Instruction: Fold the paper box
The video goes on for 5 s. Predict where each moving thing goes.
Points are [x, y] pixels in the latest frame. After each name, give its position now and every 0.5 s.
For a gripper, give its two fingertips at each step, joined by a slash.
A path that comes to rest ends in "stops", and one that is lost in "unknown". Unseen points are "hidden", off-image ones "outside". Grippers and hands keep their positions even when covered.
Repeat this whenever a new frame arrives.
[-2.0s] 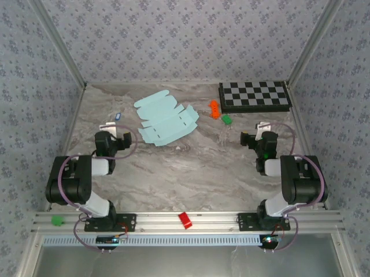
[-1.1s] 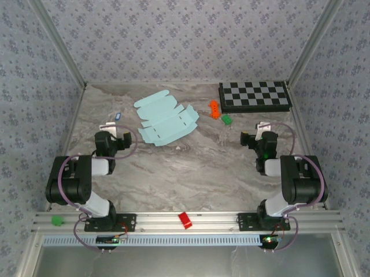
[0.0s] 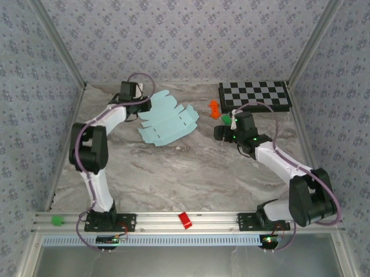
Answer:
light blue paper box: [166, 119] [166, 119] [168, 129] [167, 132] [166, 136] [171, 141] [171, 143] [171, 145] [171, 147] [177, 147] [180, 147]
robot's left gripper: [146, 104]/[148, 104] [156, 111]/[156, 111] [160, 124]/[160, 124] [159, 129]/[159, 129] [154, 123]/[155, 123] [154, 141]/[154, 141] [160, 150]/[160, 150] [156, 141]/[156, 141] [158, 149]/[158, 149] [169, 156]/[169, 156] [166, 129]/[169, 129]
robot's right gripper: [218, 130]/[233, 131] [194, 136]/[199, 135] [182, 131]/[184, 131] [181, 140]/[182, 140] [183, 146]/[183, 146] [190, 140]/[190, 140] [189, 134]/[190, 134] [195, 145]/[196, 145] [192, 139]/[193, 139] [192, 134]/[192, 134] [189, 132]/[189, 132]

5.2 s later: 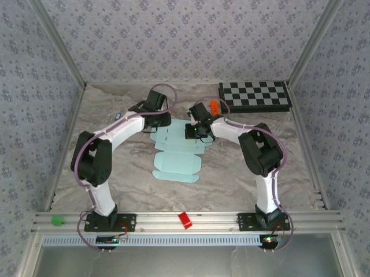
robot's left gripper: [162, 121]/[167, 120] [159, 117]/[166, 116] [159, 121]/[166, 121] [161, 120]/[167, 121] [167, 121]/[173, 121] [172, 120]/[178, 120] [166, 118]/[175, 119] [142, 131]/[154, 130] [147, 141]/[158, 139] [152, 143]/[161, 141] [155, 139]/[162, 138]

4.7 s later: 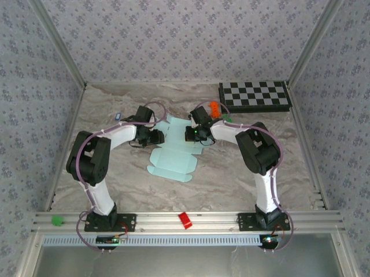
robot's left gripper: [153, 142]/[161, 141] [156, 139]/[164, 138] [165, 141]/[171, 141] [160, 136]/[167, 136] [167, 138]/[167, 138] [172, 150]/[172, 150] stops
robot's right gripper: [188, 137]/[188, 137] [188, 137]/[188, 137] [188, 137]/[188, 137] [189, 138]/[189, 138] [190, 125]/[196, 125] [191, 117]/[199, 115] [190, 118]/[199, 115] [191, 119]/[199, 117] [190, 123]/[197, 121] stops

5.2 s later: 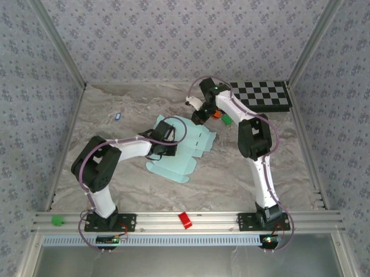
light blue paper box: [179, 147] [178, 143] [179, 138] stops
robot's left gripper: [172, 150]/[173, 150] [164, 152]/[165, 152] [154, 158]/[154, 158] [158, 155]/[158, 155] [165, 153]/[165, 153] [166, 153]/[166, 153] [156, 146]/[163, 144] [126, 136]/[135, 132] [132, 128]/[141, 125] [142, 129]/[151, 128] [146, 129]/[154, 128]
robot's right gripper: [194, 123]/[194, 123] [194, 117]/[194, 117] [192, 115]/[192, 115] [190, 117]/[190, 117] [187, 119]/[187, 119] stops

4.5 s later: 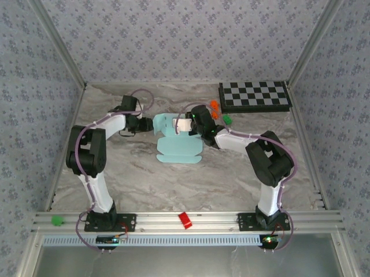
robot's left gripper: [142, 129]/[151, 128] [146, 129]/[154, 128] [152, 129]/[159, 128] [157, 127]/[164, 128] [160, 126]/[167, 127] [163, 125]/[170, 126] [164, 124]/[169, 125] [164, 124]/[166, 124] [164, 124]/[165, 124] [160, 127]/[161, 127] [153, 132]/[154, 131]
robot's right gripper: [187, 117]/[187, 117] [187, 117]/[187, 117] [187, 117]/[187, 117] [187, 117]/[187, 117] [187, 117]/[187, 117] [187, 117]/[187, 117] [186, 118]/[186, 117] [185, 117]/[185, 117] [185, 117]/[185, 117] [184, 118]/[189, 106] [193, 106]/[204, 100]

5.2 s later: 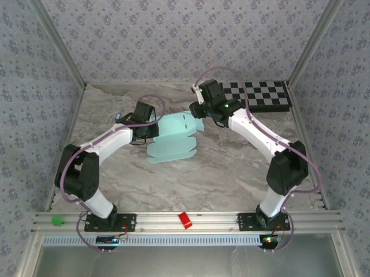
robot's right gripper: [194, 108]/[204, 104] [193, 109]/[195, 108] [190, 116]/[192, 115] [184, 120]/[186, 119] [189, 117]/[190, 117] [195, 124]/[196, 123] [197, 129]/[198, 128] [194, 130]/[195, 130] [186, 125]/[187, 125] [184, 126]/[185, 126] [197, 116]/[203, 116]

